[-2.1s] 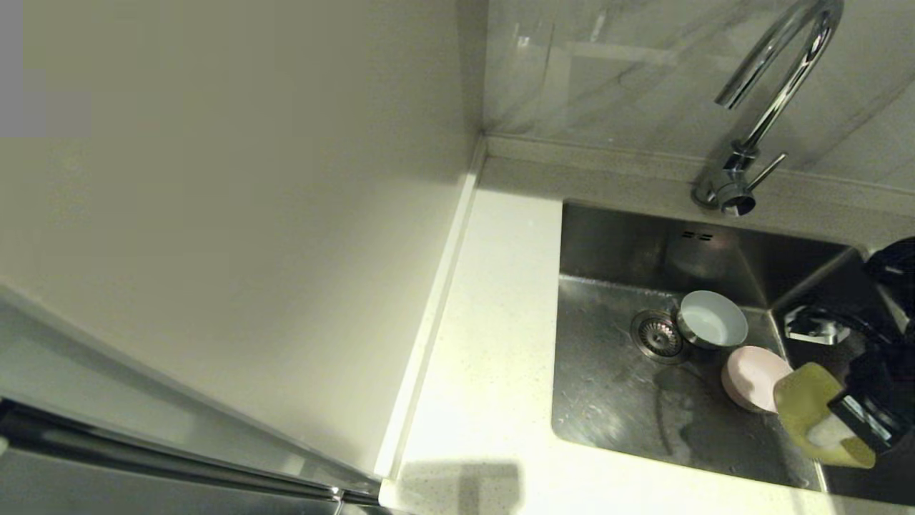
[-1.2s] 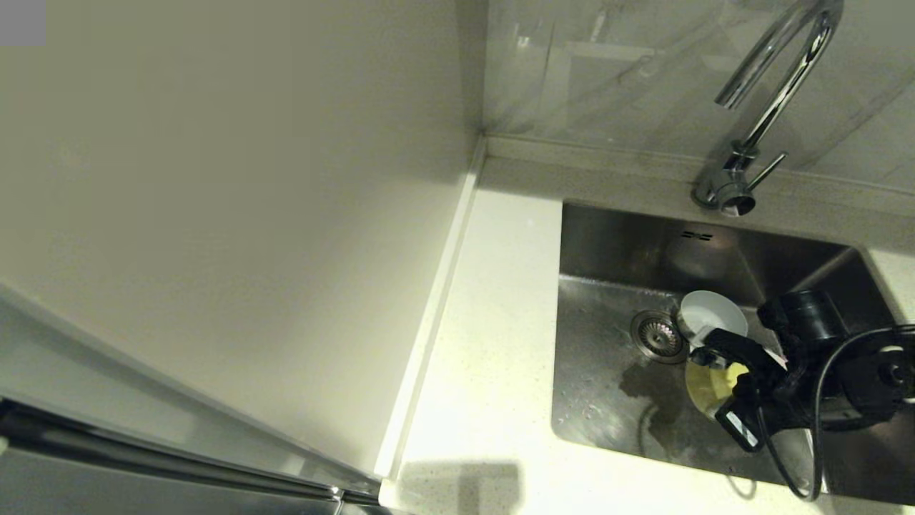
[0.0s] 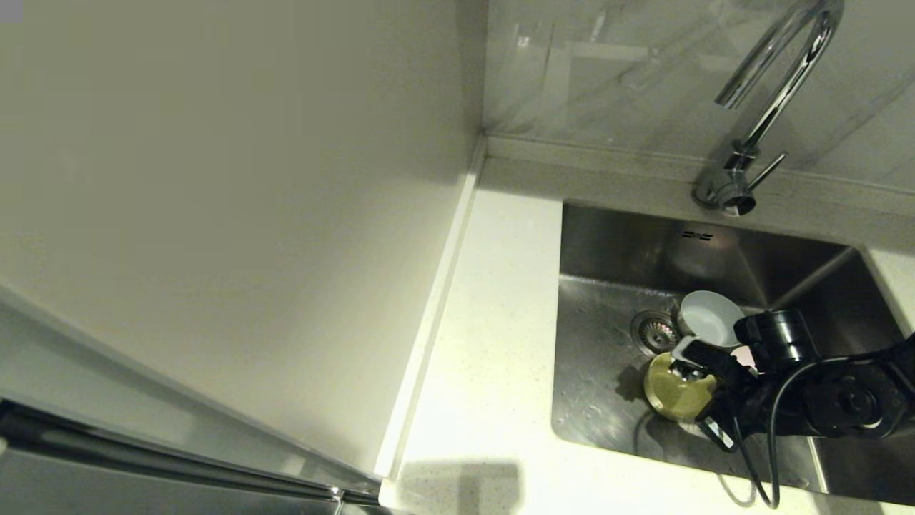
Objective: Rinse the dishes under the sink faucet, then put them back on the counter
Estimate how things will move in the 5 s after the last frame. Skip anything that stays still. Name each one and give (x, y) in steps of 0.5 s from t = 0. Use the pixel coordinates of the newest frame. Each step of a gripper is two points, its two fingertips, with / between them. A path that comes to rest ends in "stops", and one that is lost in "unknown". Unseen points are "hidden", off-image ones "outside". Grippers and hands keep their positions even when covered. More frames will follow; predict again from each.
robot's right gripper: (682, 424)/(708, 393) (718, 375)/(764, 345) (845, 330)/(904, 308) outside (890, 224)/(891, 224) (794, 110)/(795, 110) (784, 50)/(786, 50) (833, 119)/(835, 118) (862, 220)/(864, 220) (807, 229)/(808, 230) (827, 203)/(827, 204)

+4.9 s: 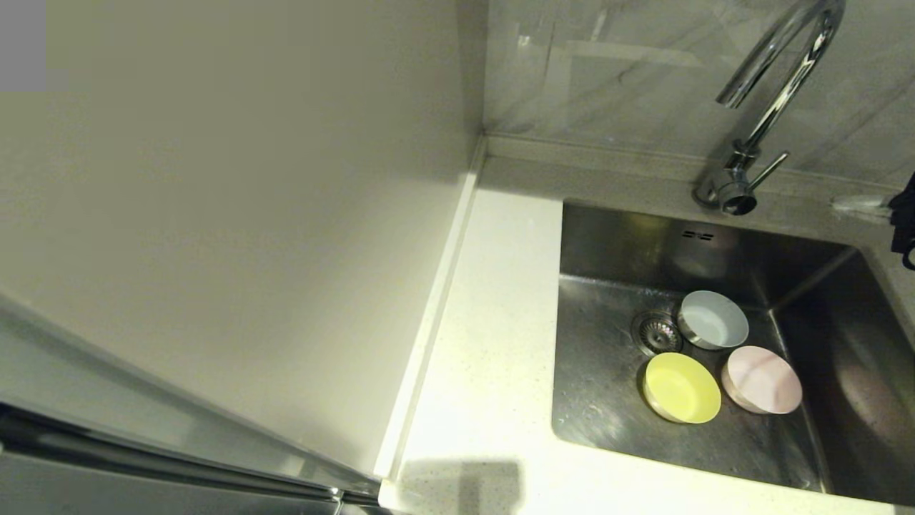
robot's right gripper: (826, 206)/(826, 207) (812, 192)/(812, 193) (782, 183)/(781, 185) (784, 167)/(784, 168) (774, 146)/(773, 147) (765, 148)/(764, 149) (786, 159)/(786, 160) (795, 167)/(794, 168) (780, 161)/(779, 162) (753, 167)/(752, 169) (767, 160)/(766, 162)

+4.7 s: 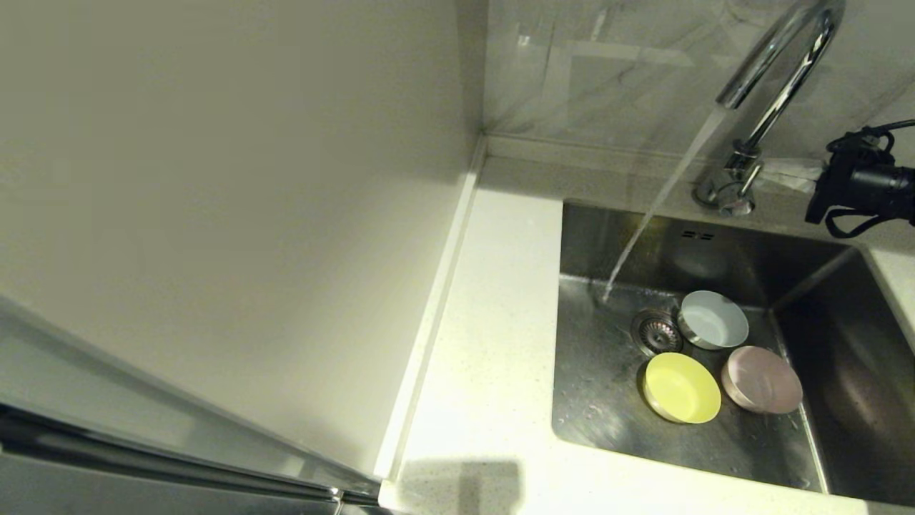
robot's right gripper: (752, 168)/(751, 169) (791, 149)/(790, 151) (896, 116)/(895, 117) outside outside outside outside outside outside outside outside

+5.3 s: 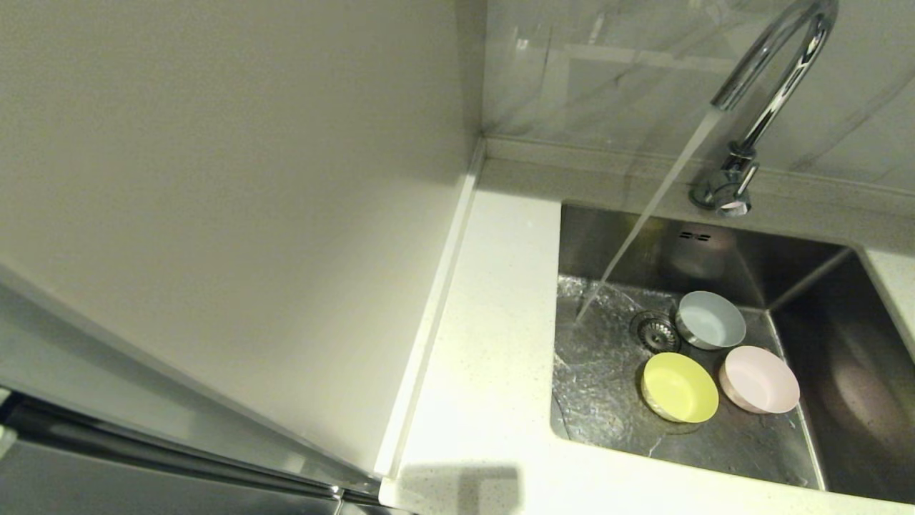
robot's right gripper: outside outside outside outside outside outside outside outside outside outside (912, 227)/(913, 229)

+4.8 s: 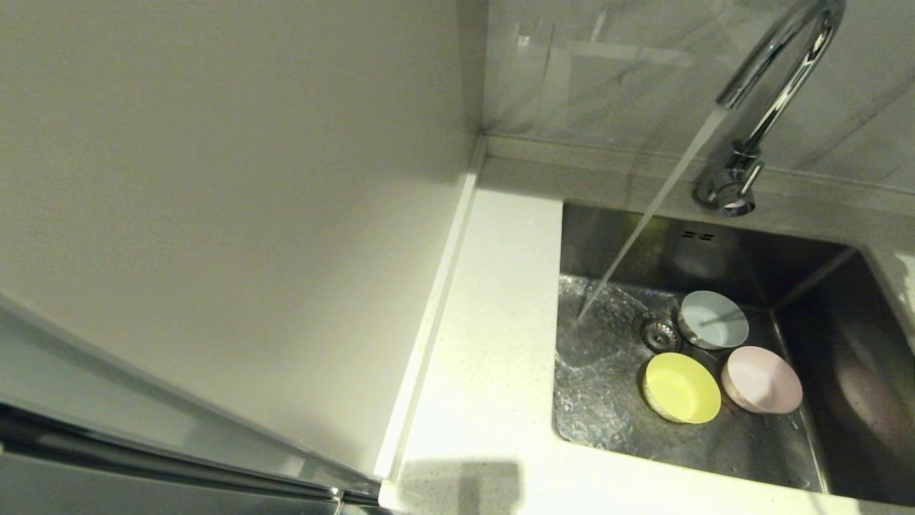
robot's right gripper: outside (889, 257)/(890, 258) (830, 255)/(830, 256) (792, 246)/(792, 248) (747, 244)/(748, 246) (725, 233)/(726, 235) (723, 226)/(723, 228) (718, 217)/(718, 219) (722, 232)/(722, 233) (743, 210)/(744, 211) (746, 194)/(746, 195)

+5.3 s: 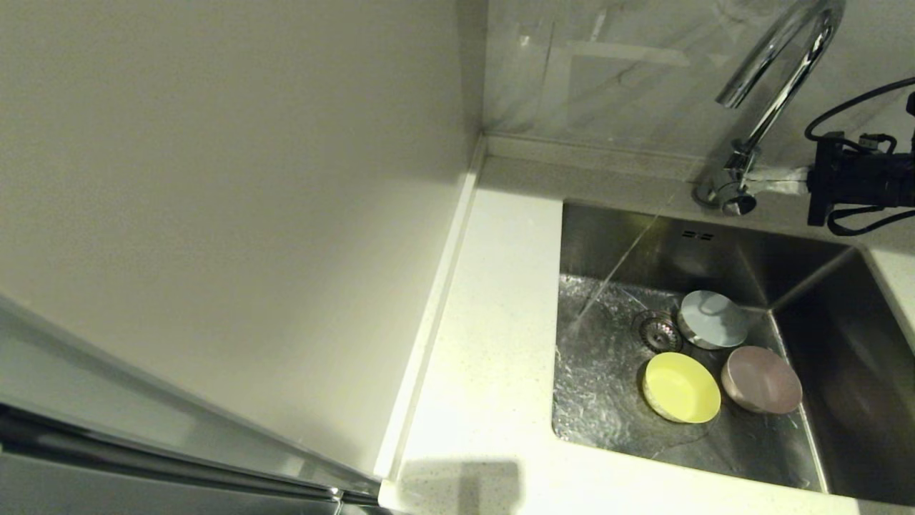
robot's right gripper: (744, 179)/(744, 181) (744, 172)/(744, 174) (832, 180)/(832, 182) outside outside outside (908, 363)/outside (854, 378)/(910, 379) (781, 369)/(832, 368) (724, 346)/(762, 339) (703, 346)/(733, 331)

